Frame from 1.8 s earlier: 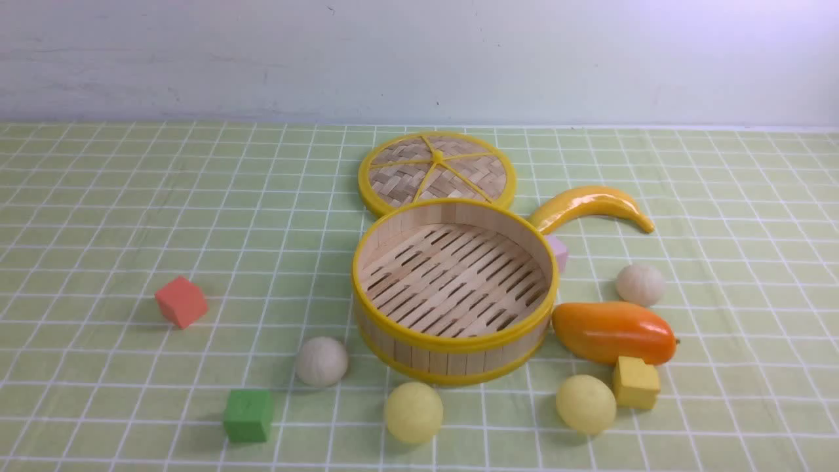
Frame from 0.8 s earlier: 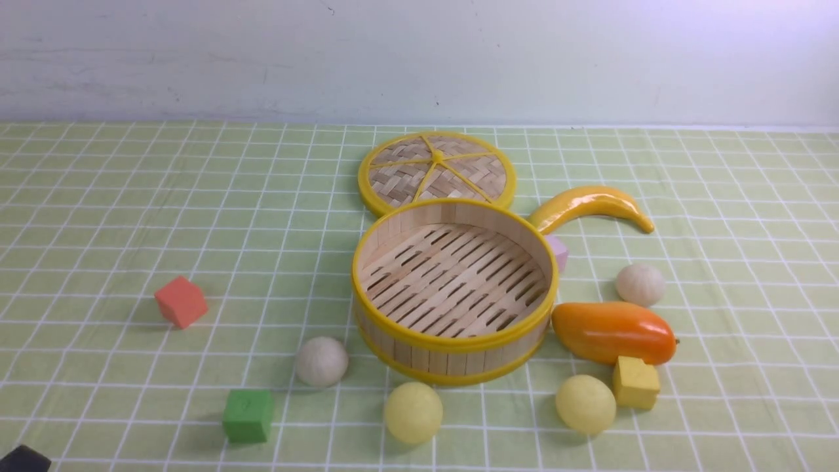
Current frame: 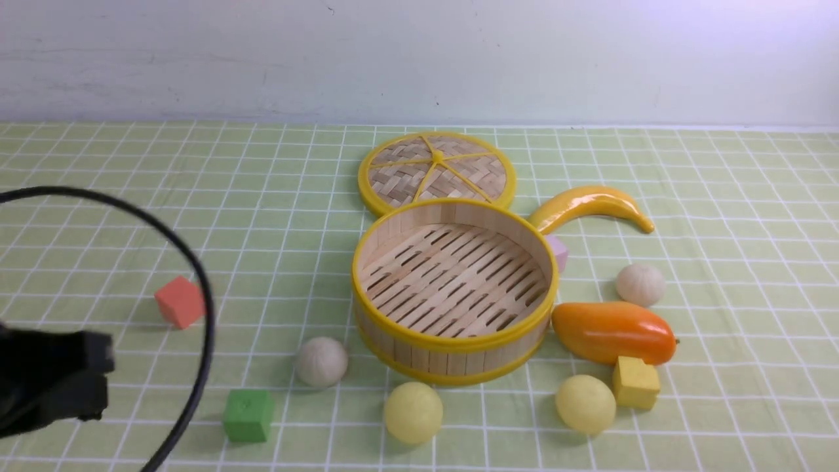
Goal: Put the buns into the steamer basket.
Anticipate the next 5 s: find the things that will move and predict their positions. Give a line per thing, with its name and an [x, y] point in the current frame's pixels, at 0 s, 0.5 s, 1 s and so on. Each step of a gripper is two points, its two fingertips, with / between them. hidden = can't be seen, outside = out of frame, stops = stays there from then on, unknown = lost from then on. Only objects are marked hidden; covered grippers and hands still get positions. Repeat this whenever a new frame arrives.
white bun: [321, 362] [321, 362] [321, 362] [319, 364] [360, 313] [392, 278] [393, 287] hidden hidden hidden [393, 287]
yellow bun: [413, 412] [413, 412] [413, 412] [413, 412] [413, 412] [413, 412] [413, 412] [413, 412] [412, 415] [409, 420] [445, 342]
robot's left gripper: [92, 395]/[93, 395] [301, 359]/[301, 359] [314, 333]/[338, 338] [322, 342]/[337, 345] [349, 280]/[350, 280] [391, 272]/[405, 279] [368, 278]/[412, 285] [423, 387]/[431, 391] [409, 389]/[436, 406] [411, 401]/[422, 408] [471, 318]/[471, 318]

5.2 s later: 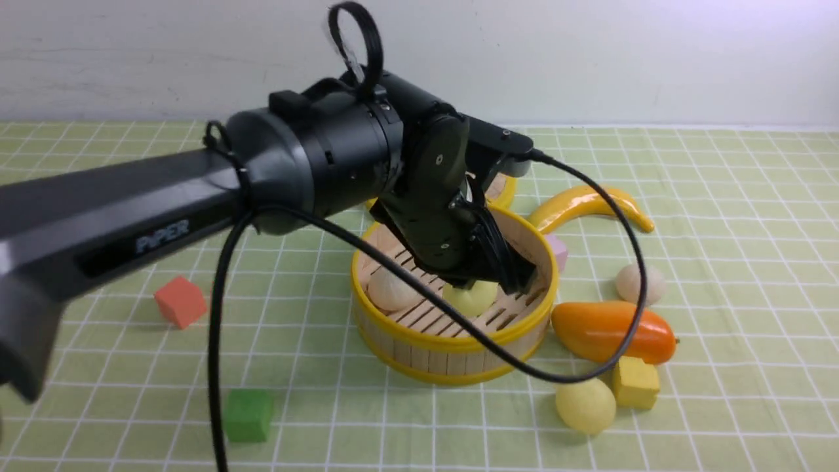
yellow bun: [471, 288] [458, 303] [454, 308] stops
yellow bun: [586, 404] [586, 404] [586, 404] [586, 404] [586, 404] [586, 404] [586, 404] [586, 404] [586, 404] [585, 404] [568, 367]
robot's left gripper: [473, 276]/[473, 276] [430, 285]/[469, 301] [374, 167]/[381, 168] [245, 362]/[245, 362] [212, 463]/[213, 463] outside stops
robot's right gripper: outside outside outside outside outside outside outside [805, 443]/[814, 443] [603, 401]/[623, 397] [562, 388]/[591, 382] [576, 388]/[578, 387]

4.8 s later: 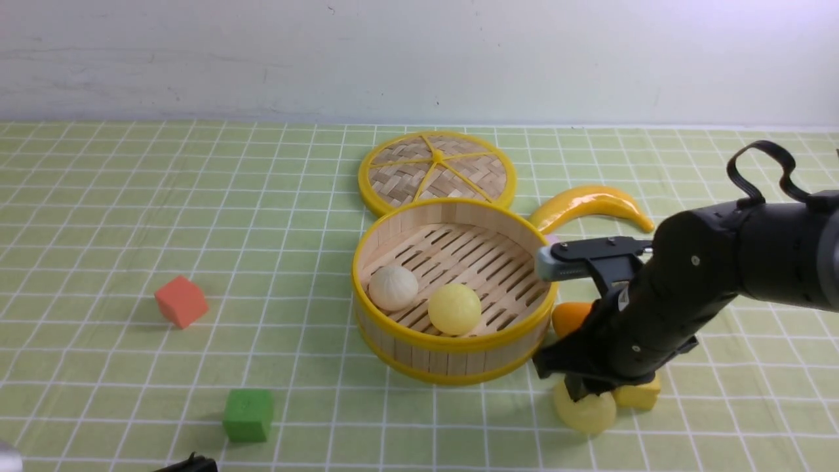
yellow bun: [585, 404] [542, 311] [514, 277] stops
white bun: hidden hidden [640, 285] [640, 285] [640, 285] [641, 286] [645, 277] [532, 262] [441, 250] stops
robot's right gripper: [567, 389]/[584, 385] [568, 297]/[570, 297] [508, 259]/[515, 257] [503, 208]/[551, 194] [632, 257]/[661, 257] [626, 264]/[653, 265] [643, 260]/[644, 260] [478, 199]/[481, 199] [430, 226]/[465, 219] [577, 219]/[598, 215] [728, 352]/[728, 352]

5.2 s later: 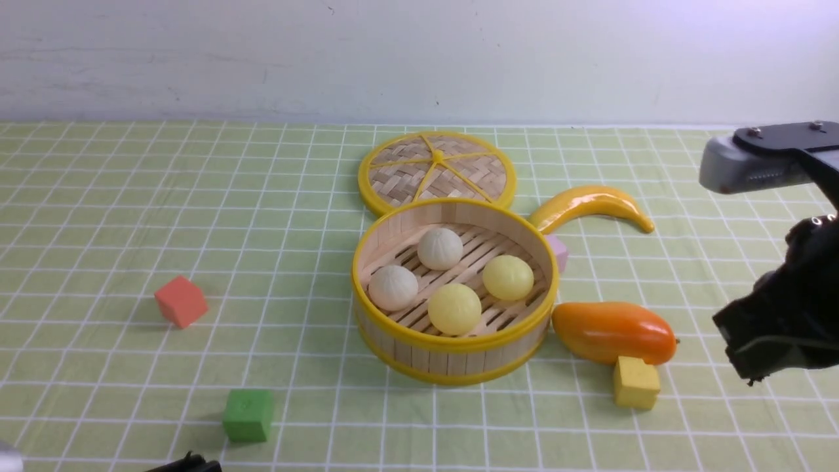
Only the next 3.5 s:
robot's left gripper: [207, 471]/outside [206, 471]/outside outside outside [100, 434]/[116, 435] outside stops
robot's right gripper: [735, 355]/[735, 355] outside outside outside stops

